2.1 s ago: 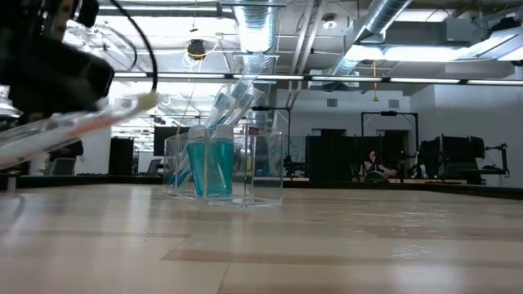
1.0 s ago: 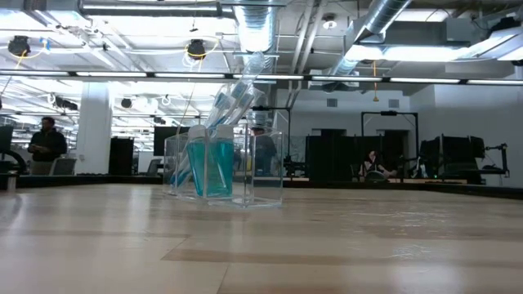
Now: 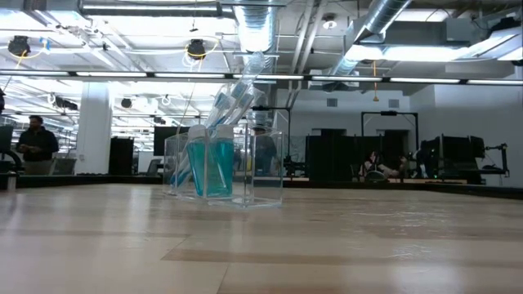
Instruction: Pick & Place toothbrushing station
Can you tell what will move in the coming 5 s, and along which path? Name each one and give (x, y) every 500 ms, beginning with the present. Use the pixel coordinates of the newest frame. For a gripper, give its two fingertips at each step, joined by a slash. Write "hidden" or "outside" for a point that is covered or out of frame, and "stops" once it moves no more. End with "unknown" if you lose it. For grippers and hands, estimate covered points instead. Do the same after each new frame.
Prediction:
wrapped orange toothbrush: hidden hidden hidden hidden hidden hidden hidden hidden hidden (298, 10) (302, 32)

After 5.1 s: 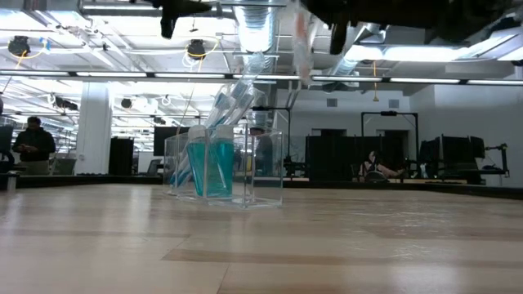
wrapped orange toothbrush: (302, 38) (287, 61) (271, 85) (259, 105) (256, 114) (253, 123) (253, 132) (257, 132) (261, 132) stops
robot's left gripper: (213, 7)/outside (184, 33)/(184, 23) (171, 43)/(171, 33) (172, 38)/(171, 29) (172, 37)/(171, 27) (172, 37)/(171, 27) (172, 36)/(171, 25) (172, 35)/(171, 25) (172, 34)/(171, 24) (172, 34)/(171, 23) (153, 74)/(153, 62)
robot's right gripper: outside (247, 9)/(247, 10) (233, 36)/(233, 37) (244, 62)/(244, 63) (239, 72)/(239, 72) (237, 78)/(238, 79) (237, 70)/(238, 80) (238, 50)/(236, 82) (243, 33)/(236, 70) outside outside

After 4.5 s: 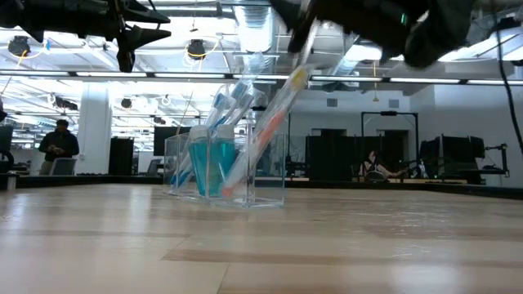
robot's left gripper: (172, 34)/(171, 23) (153, 74)/(153, 62) (78, 88)/(83, 73) outside outside outside outside outside outside outside outside

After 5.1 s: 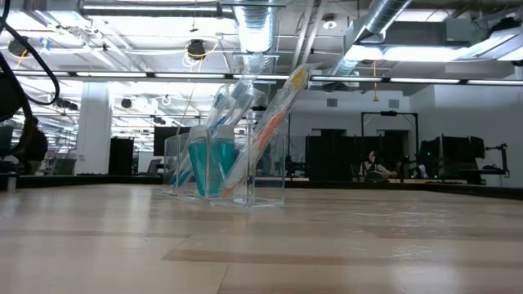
wrapped orange toothbrush: hidden (18, 106) (117, 98) (168, 22) (199, 11) hidden hidden hidden hidden hidden hidden
robot's left gripper: outside (55, 99)/(55, 99) (134, 32)/(134, 32) outside outside outside outside outside stops

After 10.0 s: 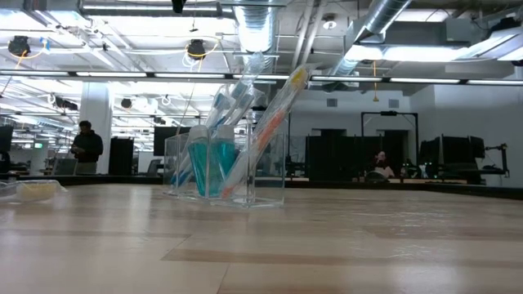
wrapped orange toothbrush: hidden hidden (299, 12) (280, 24) (263, 50) (253, 74) (243, 98) (240, 95) (238, 93) (244, 105) (236, 116)
robot's left gripper: outside outside outside (208, 33)/(209, 20) (189, 57)/(190, 46) (189, 54)/(191, 43) stops
robot's right gripper: outside outside outside outside outside (236, 27)/(236, 27) (230, 52)/(230, 52) (225, 58)/(228, 64) (223, 21)/(232, 60) (227, 0)/(236, 41) outside/(239, 29)

